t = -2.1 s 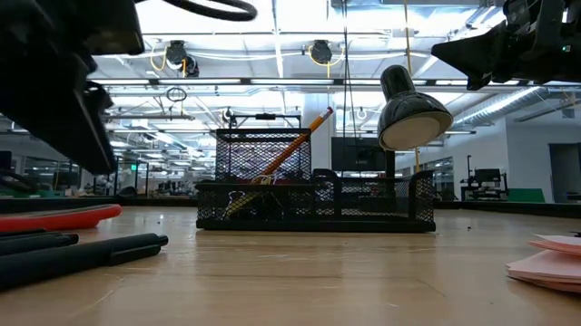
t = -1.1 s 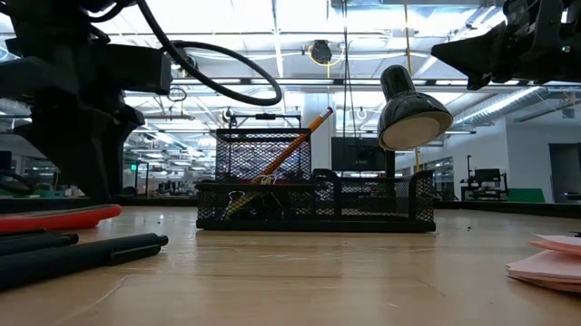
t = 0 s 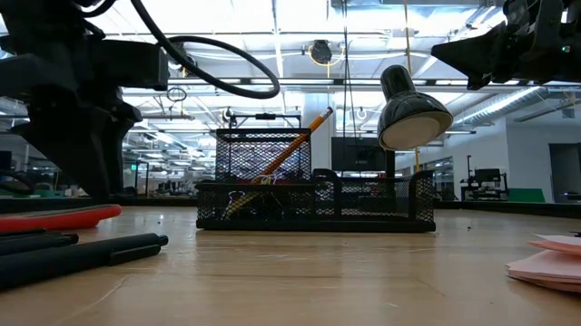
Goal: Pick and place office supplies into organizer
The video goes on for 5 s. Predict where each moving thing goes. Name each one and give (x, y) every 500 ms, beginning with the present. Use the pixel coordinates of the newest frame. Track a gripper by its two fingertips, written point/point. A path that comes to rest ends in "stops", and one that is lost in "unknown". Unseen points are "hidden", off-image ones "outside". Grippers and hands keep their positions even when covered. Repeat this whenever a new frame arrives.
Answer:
red-handled scissors: (32, 219) (30, 218) (35, 219) (57, 204) (131, 115) (228, 32) (275, 42) (289, 74) (289, 102) (287, 124) (285, 146)
robot's left gripper: (120, 196)/(107, 200) (108, 236)/(91, 247) (106, 246)/(102, 249) (142, 211)/(141, 211) (201, 70)/(201, 70) outside outside (324, 24)/(325, 22) (320, 64)/(321, 63) (321, 103)/(322, 102) (323, 105)/(329, 101)

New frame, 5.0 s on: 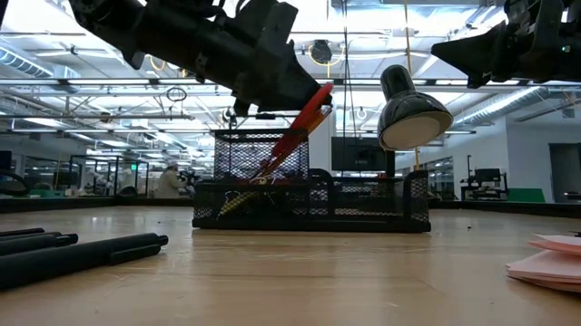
robot's left gripper: (323, 105)/(329, 101) (319, 100)/(330, 91) (309, 107)/(318, 100) (306, 112)/(314, 107) (281, 86)/(286, 80) (209, 135)/(209, 132) (136, 85)/(126, 55) (39, 140)/(26, 99) outside outside outside

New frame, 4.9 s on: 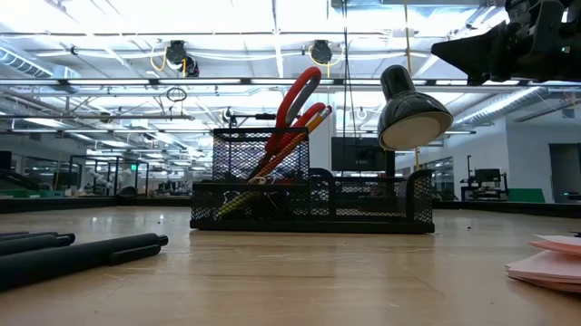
black pen: (5, 235) (5, 235) (5, 235) (5, 235) (4, 235) (3, 235) (3, 235) (16, 237) (15, 237) (102, 133) (192, 50)
black pen: (16, 246) (16, 246) (16, 246) (16, 246) (17, 246) (18, 246) (18, 246) (32, 251) stops
robot's left gripper: outside outside outside outside outside outside outside outside outside (113, 169)/(112, 170) (219, 24)/(219, 24)

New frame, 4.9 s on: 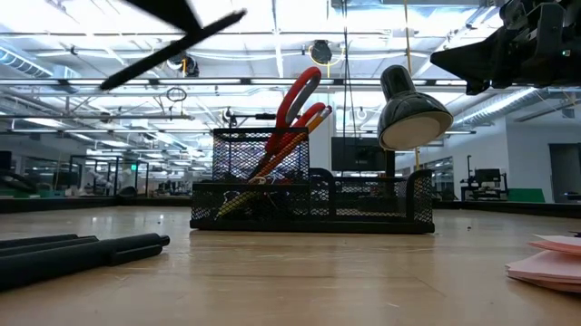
black pen: (172, 50) (255, 52) (276, 66) (275, 85) (264, 150) (264, 167) stops
robot's left gripper: (205, 40)/(205, 39) (277, 33)/(278, 33) (287, 48)/(287, 48) (288, 56)/(289, 55) (296, 119)/(296, 118) (293, 126)/(294, 124) (285, 102)/(287, 98) (170, 89)/(172, 81) (29, 120)/(24, 109) (23, 155)/(24, 148) (34, 195)/(27, 182)

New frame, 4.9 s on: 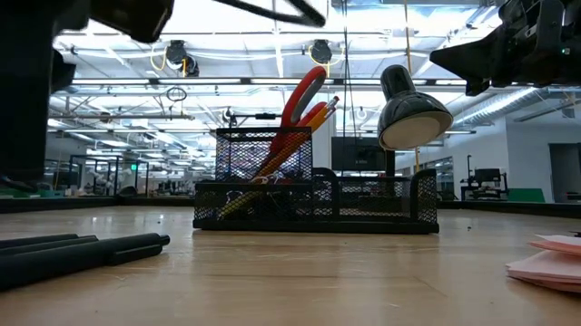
black pen: (18, 243) (21, 242) (24, 241) (62, 173) (138, 51) (222, 19) (274, 66) (270, 118) (258, 130) (258, 129) (256, 138)
robot's left gripper: (34, 179)/(30, 161) (20, 254)/(12, 263) (22, 274)/(20, 276) (130, 183)/(129, 184) outside outside (298, 29)/(298, 29) (293, 86)/(293, 86) (277, 86)/(277, 86) (278, 89)/(278, 89) (277, 101)/(277, 101)

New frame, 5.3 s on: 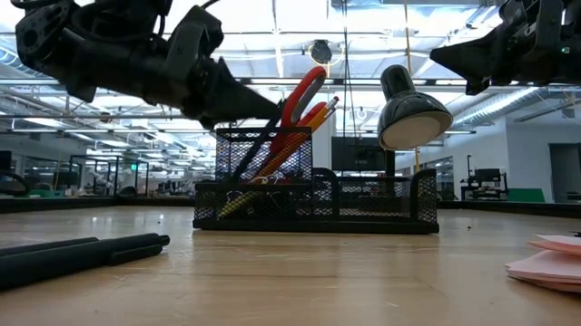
black pen: (253, 150) (255, 158) (257, 164) stops
black pen: (32, 251) (32, 251) (32, 251) (32, 251) (32, 251) (32, 251) (30, 250) (18, 248) (8, 246) stops
black pen with white logo: (65, 260) (65, 260) (65, 260) (65, 260) (65, 260) (65, 260) (68, 261) (83, 264) (95, 267) stops
robot's left gripper: (276, 109)/(277, 109) (276, 110)/(277, 107) (284, 87)/(286, 83) (240, 45)/(243, 34) (145, 122)/(138, 107) (74, 116)/(74, 116) (25, 164)/(25, 164) outside outside outside outside

